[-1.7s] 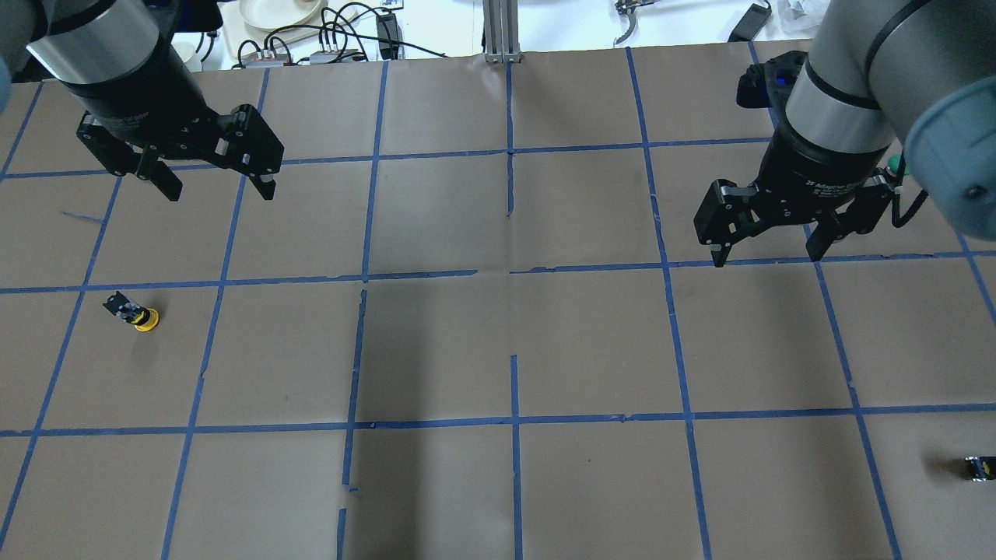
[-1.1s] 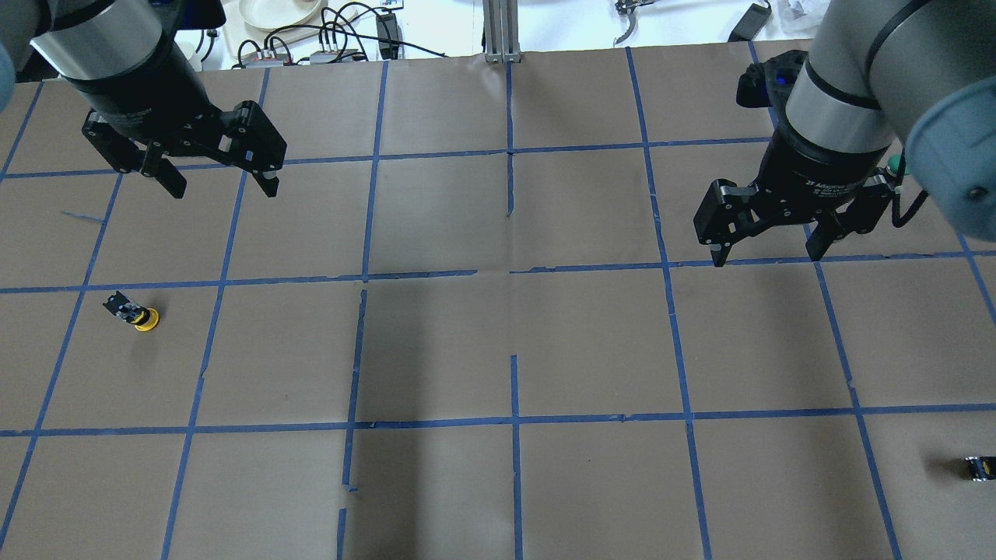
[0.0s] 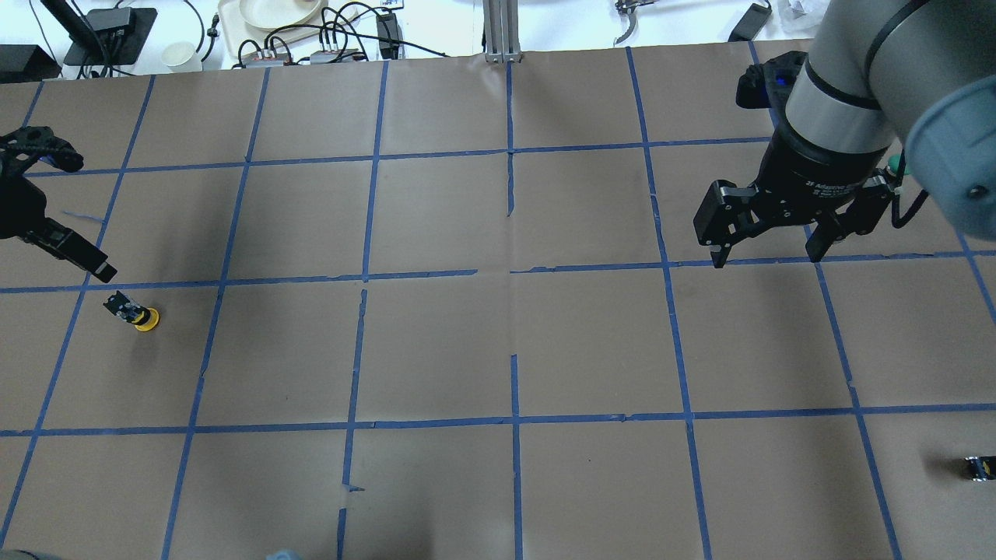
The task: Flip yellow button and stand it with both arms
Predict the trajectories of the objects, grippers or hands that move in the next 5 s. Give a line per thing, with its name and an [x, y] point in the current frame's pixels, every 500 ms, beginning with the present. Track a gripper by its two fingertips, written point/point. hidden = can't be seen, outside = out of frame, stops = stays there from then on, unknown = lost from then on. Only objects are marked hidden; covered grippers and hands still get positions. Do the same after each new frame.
yellow push button: [132, 313] [132, 313] [132, 313] [129, 305] [127, 296] [186, 267] [312, 211] [420, 176] [516, 149] [528, 150] [532, 147]
robot's left gripper: [59, 252]/[104, 274] [85, 282]/[125, 306] [97, 289]/[135, 312] [106, 293]/[132, 311] [105, 280]/[122, 293] [160, 249]/[175, 259] [289, 197]/[306, 195] [413, 171]/[429, 157] [494, 158]/[503, 134] [509, 162]/[513, 137] [513, 159]/[516, 134]
robot's right gripper: [716, 262]/[802, 258] [716, 263]/[803, 259] [717, 264]/[803, 260] [720, 274]/[808, 269] [726, 287]/[816, 282] [726, 291]/[816, 286] [726, 294]/[816, 288] [726, 304]/[816, 299] [680, 291]/[765, 319] [629, 204]/[688, 274] [600, 150]/[637, 237]

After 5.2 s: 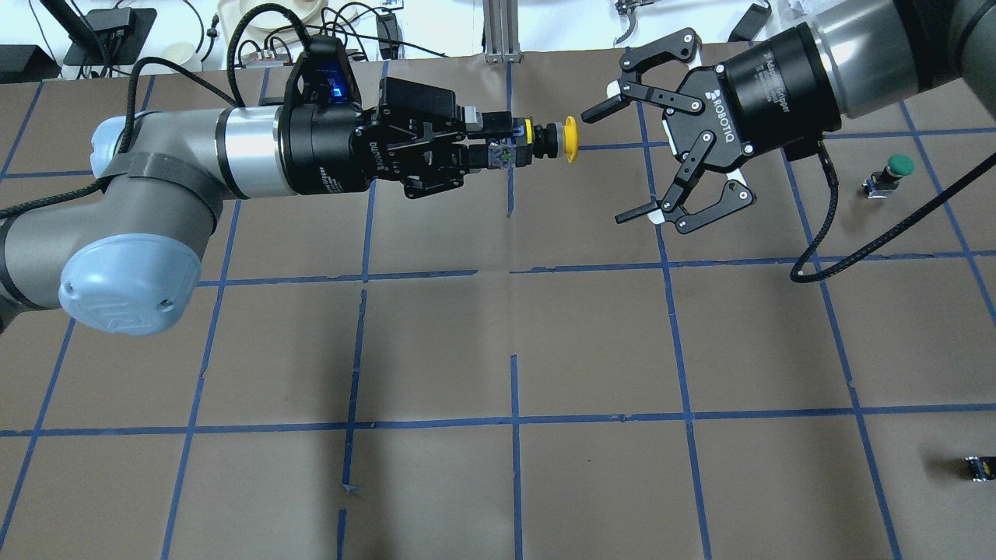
yellow push button: [532, 143] [532, 143] [532, 143] [532, 143] [533, 146] [535, 146] [544, 147] [622, 169] [705, 231] [798, 272] [871, 276]
robot's left gripper: [514, 156]/[516, 131] [514, 156]/[516, 131] [514, 156]/[516, 130] [514, 156]/[516, 130] [514, 157]/[516, 131] [513, 158]/[515, 131] [494, 181]/[503, 123] [429, 203]/[464, 167] [328, 213]/[385, 200] [241, 181]/[314, 190] [199, 151]/[280, 167]
robot's right gripper: [585, 127]/[615, 219] [567, 111]/[587, 204] [557, 116]/[572, 208] [551, 105]/[562, 194] [544, 129]/[549, 173] [546, 131]/[550, 171] [555, 135]/[560, 174] [629, 149]/[638, 186] [704, 227]/[728, 249] [794, 261]/[821, 264] [866, 276]/[885, 264]

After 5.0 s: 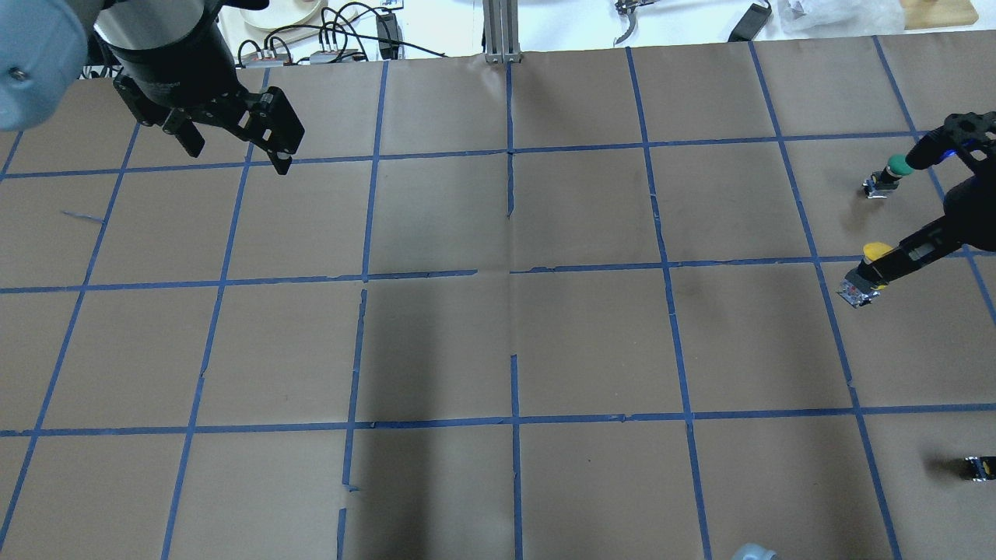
yellow push button: [865, 275] [935, 286] [939, 283] [936, 284] [933, 289] [927, 295] stops
robot's left gripper: [202, 151]/[283, 167] [189, 145]/[273, 162] [208, 137]/[292, 146] [197, 140]/[283, 139] [191, 151]/[278, 148] stops
robot's right gripper: [861, 275]/[881, 264] [935, 293]/[947, 272] [940, 288]/[946, 264] [935, 293]/[940, 270] [934, 298]/[937, 275] [928, 303]/[931, 280] [924, 310]/[927, 279] [940, 311]/[955, 260] [940, 293]/[989, 265] [878, 279]/[951, 280] [805, 235]/[896, 249]

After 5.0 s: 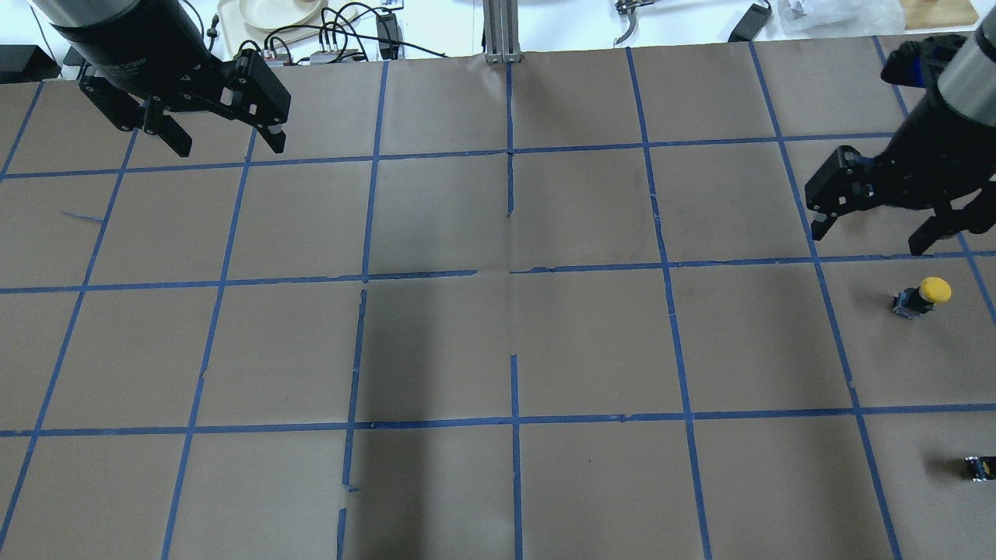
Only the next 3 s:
robot's right gripper: [811, 237]/[900, 252] [739, 262]/[834, 269] [715, 264]/[807, 273] [698, 253]/[787, 265] [707, 272]/[796, 282] stops

